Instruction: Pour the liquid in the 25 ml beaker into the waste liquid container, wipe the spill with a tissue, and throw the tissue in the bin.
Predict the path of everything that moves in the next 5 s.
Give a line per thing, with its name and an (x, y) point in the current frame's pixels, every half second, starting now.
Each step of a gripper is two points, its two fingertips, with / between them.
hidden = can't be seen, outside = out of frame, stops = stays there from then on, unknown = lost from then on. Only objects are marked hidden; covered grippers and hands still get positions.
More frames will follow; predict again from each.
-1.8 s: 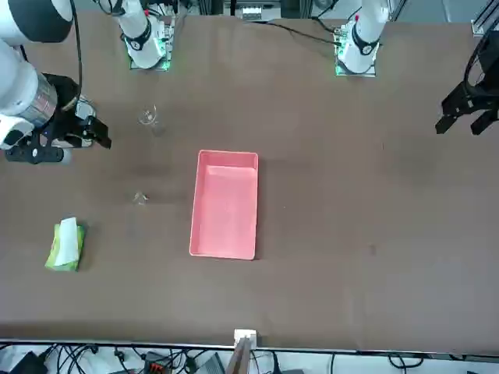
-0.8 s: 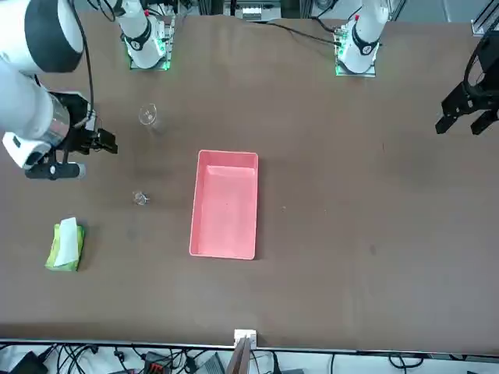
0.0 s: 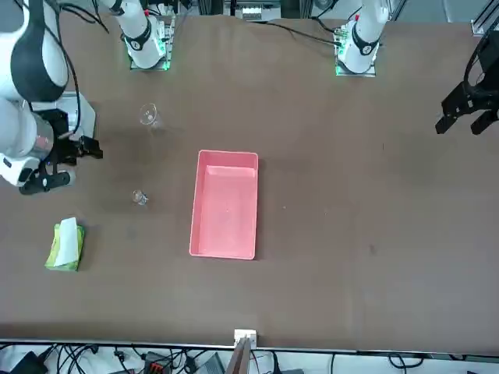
left gripper: (102, 156)/(75, 162) (106, 166)/(83, 178) (108, 161)/(92, 182) (112, 158)/(102, 184) (119, 159)/(112, 186) (126, 168)/(122, 195) (129, 171)/(124, 197) (132, 175)/(126, 201) (134, 182)/(128, 206) (138, 183)/(132, 207) (141, 184)/(136, 208)

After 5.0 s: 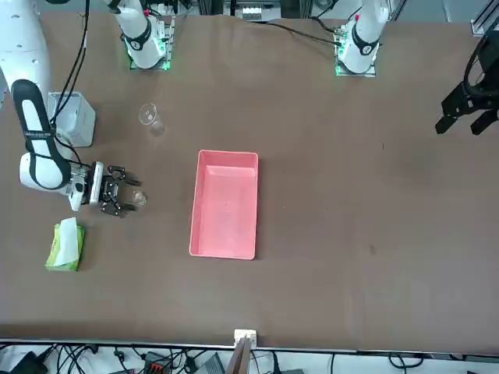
left gripper: (141, 184)/(136, 208) (143, 184)/(139, 209) (145, 185)/(141, 210) (146, 185)/(142, 210) (147, 186)/(143, 210) (150, 189)/(146, 208) (150, 190)/(147, 207) (149, 192)/(147, 206) (149, 193)/(147, 208) (147, 196)/(143, 211) (147, 201)/(144, 217)

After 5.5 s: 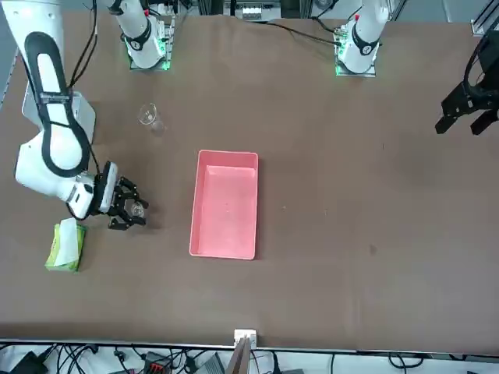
small glass beaker: (137, 210) (147, 210) (160, 208) (172, 206) (180, 203) hidden hidden hidden hidden hidden hidden
left gripper: (148, 205)/(145, 222) (158, 206)/(155, 223) (170, 204)/(167, 222) (181, 201)/(179, 220) (188, 198)/(187, 217) (188, 197)/(186, 216) (187, 196)/(186, 215) (187, 195)/(185, 214) (186, 194)/(184, 213) (186, 193)/(185, 211) (191, 191)/(190, 210)

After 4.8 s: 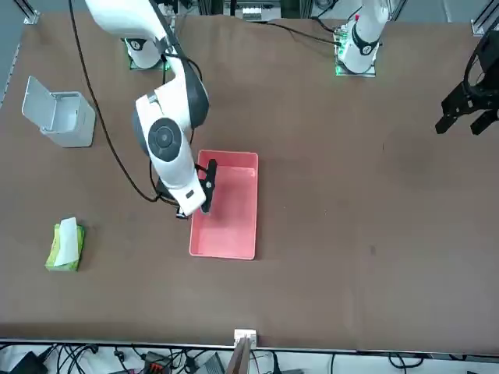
left gripper: (189, 192)/(188, 210) (192, 189)/(190, 208) (192, 186)/(191, 205) (194, 183)/(192, 202) (195, 181)/(194, 199) (197, 176)/(196, 195) (199, 170)/(198, 189) stops

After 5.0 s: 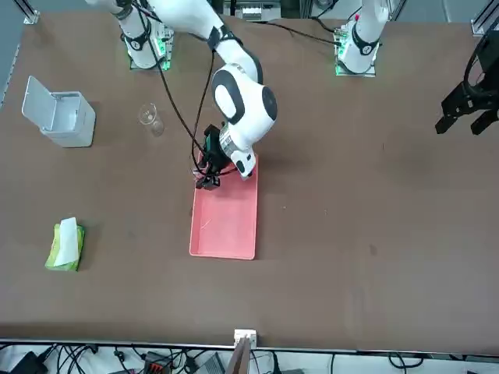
small glass beaker: (199, 173) (194, 175) (173, 184) hidden (119, 202) (101, 208) (114, 214) (126, 217) (129, 217) (133, 213) (134, 212)
left gripper: (197, 167)/(196, 185) (192, 169)/(191, 188) (169, 178)/(172, 196) (145, 192)/(147, 211) (129, 192)/(126, 213) (113, 199)/(112, 219) (125, 204)/(126, 223) (136, 206)/(138, 224) (138, 207)/(140, 224) (141, 202)/(142, 219) (143, 203)/(144, 219)

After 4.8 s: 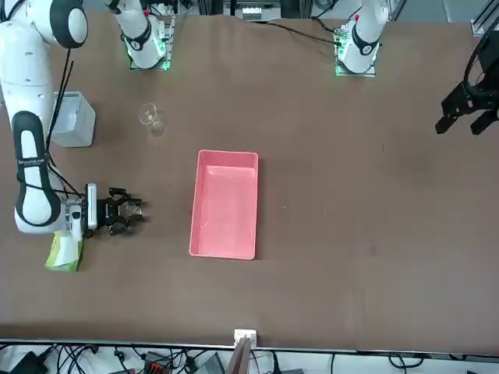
left gripper: (142, 202)/(143, 218) (143, 203)/(145, 220) (143, 201)/(145, 221) (143, 199)/(144, 223) (143, 198)/(143, 224) (132, 199)/(131, 225) (104, 195)/(101, 222) (77, 192)/(70, 220) (72, 203)/(59, 231) (77, 211)/(59, 233) (81, 224)/(60, 237)

